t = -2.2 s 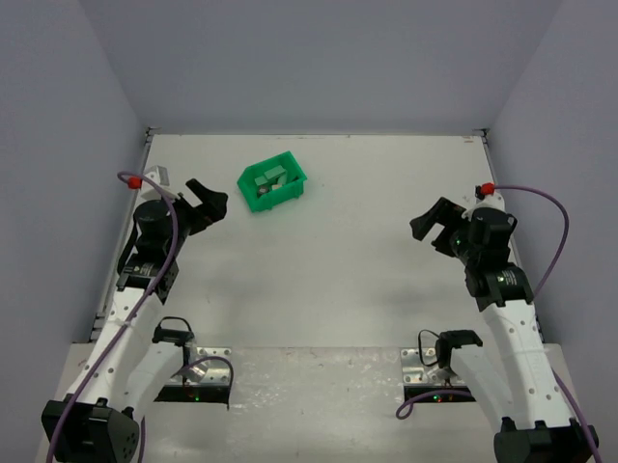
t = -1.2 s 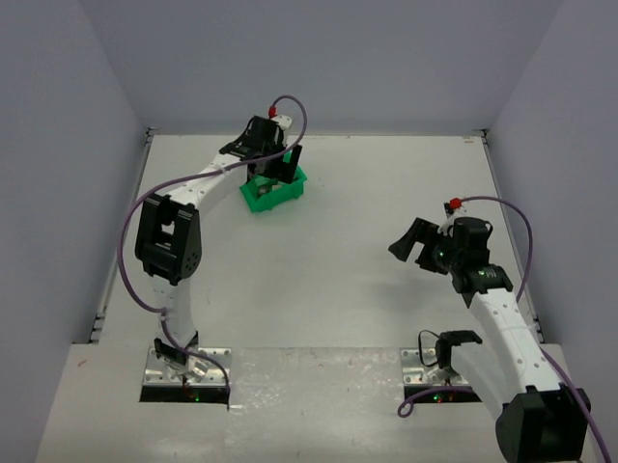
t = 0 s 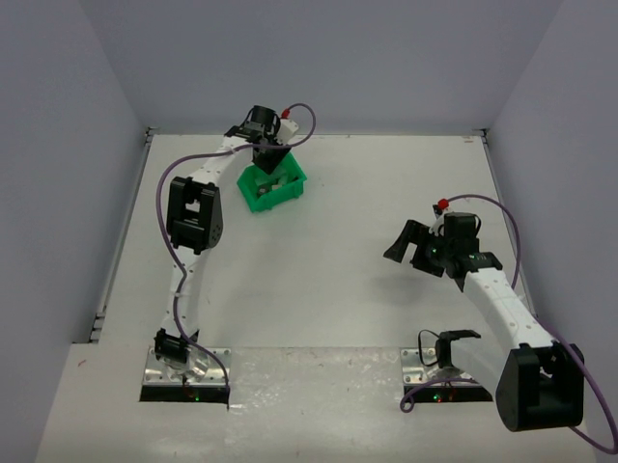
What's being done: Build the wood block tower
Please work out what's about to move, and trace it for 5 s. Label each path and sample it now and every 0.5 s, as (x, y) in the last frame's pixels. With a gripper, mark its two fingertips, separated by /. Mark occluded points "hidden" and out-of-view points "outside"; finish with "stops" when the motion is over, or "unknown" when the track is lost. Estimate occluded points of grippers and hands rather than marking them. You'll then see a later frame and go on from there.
green plastic bin: (272, 181) (280, 184) (276, 175) (266, 165) (249, 178) (246, 198) (241, 207) (242, 207) (226, 184) (219, 179) (224, 193)
green notched block: (264, 181) (269, 188) (267, 188) hidden hidden hidden hidden hidden (297, 229) stops
green flat rectangular block: (275, 174) (280, 176) (279, 176) hidden hidden hidden hidden (295, 258) stops
green cylinder block: (282, 180) (289, 181) (287, 181) hidden hidden hidden hidden (283, 192) (283, 192) (284, 197) (285, 204)
dark blue block: (294, 179) (299, 178) (296, 179) hidden hidden hidden hidden hidden (263, 221) stops
dark brown cube: (263, 190) (277, 201) (278, 202) hidden hidden hidden hidden hidden (272, 224) stops
light wood cube: (276, 188) (285, 191) (285, 193) hidden hidden hidden hidden hidden (275, 212) stops
robot's left gripper: (263, 161)/(272, 169) (269, 171)/(271, 172) (265, 154)/(267, 155) (264, 152)/(265, 153) (253, 166)/(253, 167) (256, 187)/(256, 188) (255, 195)/(255, 196) (257, 196)/(256, 197) (226, 164)/(227, 165) (203, 139)/(204, 140) (209, 177)/(211, 177)
robot's right gripper: (386, 253)/(411, 265) (388, 250)/(413, 261) (390, 248)/(416, 258) stops

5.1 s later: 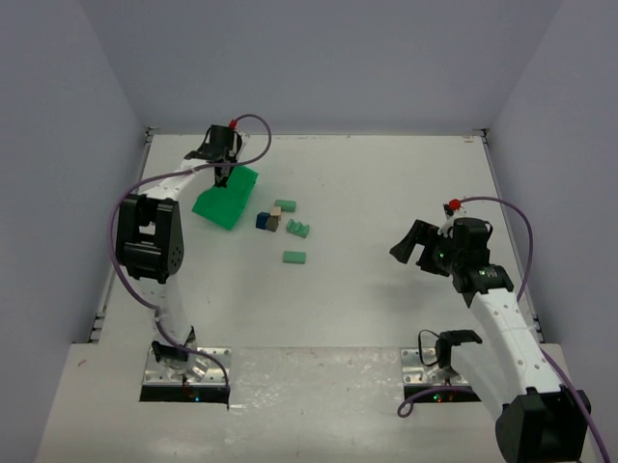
robot's left gripper: (209, 178)/(211, 179) (194, 175)/(218, 189) (194, 149)/(228, 153) (224, 204)/(258, 199) (220, 216)/(253, 208) (221, 219)/(253, 210) (229, 219)/(260, 213) (264, 220)/(286, 233) (280, 225)/(291, 251) (286, 229)/(293, 248) (292, 235)/(293, 241)
robot's right gripper: (392, 249)/(418, 260) (391, 250)/(416, 260) (382, 251)/(406, 253) (345, 259)/(370, 249) (303, 241)/(324, 222) (292, 240)/(304, 228) (299, 244)/(304, 240) (299, 238)/(304, 235) (295, 246)/(297, 245) stops

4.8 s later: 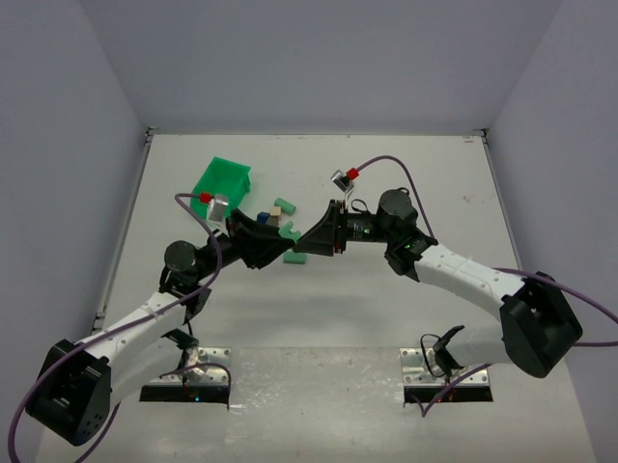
green notched block: (290, 233) (294, 221) (304, 183) hidden (328, 236) (328, 240) (321, 264) (316, 286) (316, 296) hidden hidden
robot's left gripper: (291, 235)/(293, 242) (292, 227)/(295, 232) (316, 178)/(323, 180) (347, 206)/(352, 212) (331, 231)/(333, 239) (333, 235)/(335, 242) (328, 261)/(329, 268) (319, 281)/(321, 288) (320, 286)/(325, 302) (305, 281)/(317, 311) (289, 270)/(306, 299)
robot's right gripper: (295, 246)/(296, 244) (297, 250)/(303, 240) (370, 247)/(397, 253) (378, 267)/(409, 271) (381, 269)/(412, 272) stops

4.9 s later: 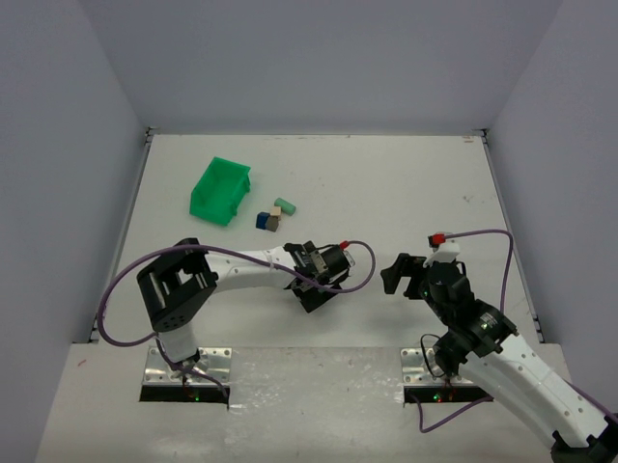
robot's left gripper: (290, 271)/(307, 300) (289, 266)/(310, 293) (272, 254)/(304, 267) (234, 215)/(266, 204) (224, 235)/(253, 221) (208, 243)/(234, 221) (207, 246)/(231, 223) (207, 246)/(232, 223) (212, 245)/(238, 224) stops
robot's right gripper: (382, 271)/(413, 274) (383, 271)/(413, 274) (379, 277)/(410, 278) (348, 268)/(378, 261) (273, 261)/(296, 238) (261, 258)/(281, 237) (261, 249)/(281, 229) (251, 245)/(270, 226) (252, 245)/(270, 225) (253, 226)/(271, 210) (254, 231)/(265, 220)

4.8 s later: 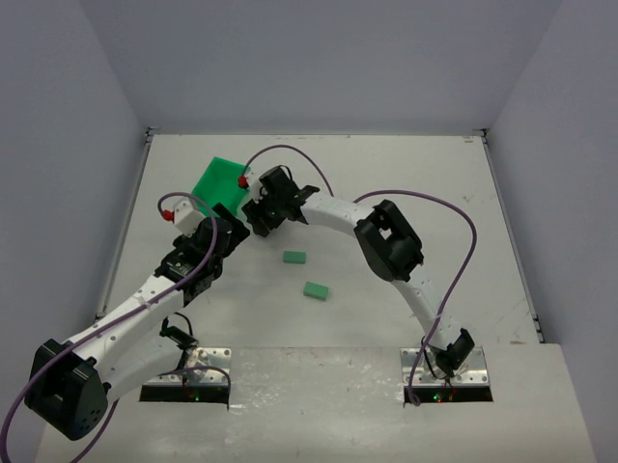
green cylinder block: hidden hidden (304, 185) hidden hidden (289, 202) stops
robot's left gripper: (213, 243)/(239, 224) (215, 242)/(242, 224) (217, 242)/(243, 224) (218, 242)/(245, 224) (224, 247)/(251, 230) (227, 248)/(254, 232) stops
robot's right gripper: (255, 230)/(267, 218) (252, 229)/(260, 221) (257, 229)/(262, 224) (283, 237)/(288, 231) (319, 288)/(324, 282) (310, 291)/(314, 284) (307, 288)/(311, 281) stops

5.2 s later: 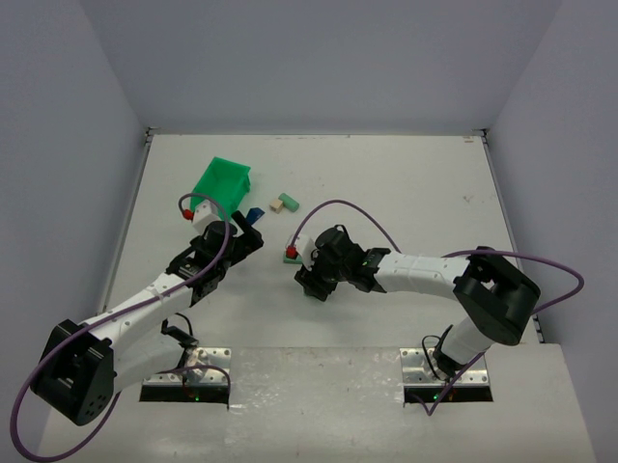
green cylinder block: (289, 202) (289, 202) (289, 202) (289, 202) (289, 202) hidden hidden hidden hidden hidden (298, 189)
light wood cube: (276, 205) (276, 205) (276, 205) (276, 205) (276, 205) hidden hidden (276, 205) (275, 206) (278, 208) (302, 214)
robot's left gripper: (231, 249)/(258, 234) (232, 248)/(260, 234) (232, 248)/(260, 234) (238, 245)/(267, 234) (211, 243)/(235, 222) (199, 251)/(220, 227) (200, 252)/(222, 228) (200, 252)/(222, 229) (201, 251)/(223, 228) (206, 250)/(229, 228) (211, 250)/(236, 229)
robot's right gripper: (306, 292)/(313, 278) (308, 291)/(317, 275) (308, 293)/(318, 273) (300, 284)/(315, 254) (272, 239)/(294, 218) (266, 238)/(288, 223) (265, 224)/(287, 209) (269, 214)/(284, 204) (272, 211)/(277, 206) (274, 207)/(279, 202) (313, 227)/(319, 222)

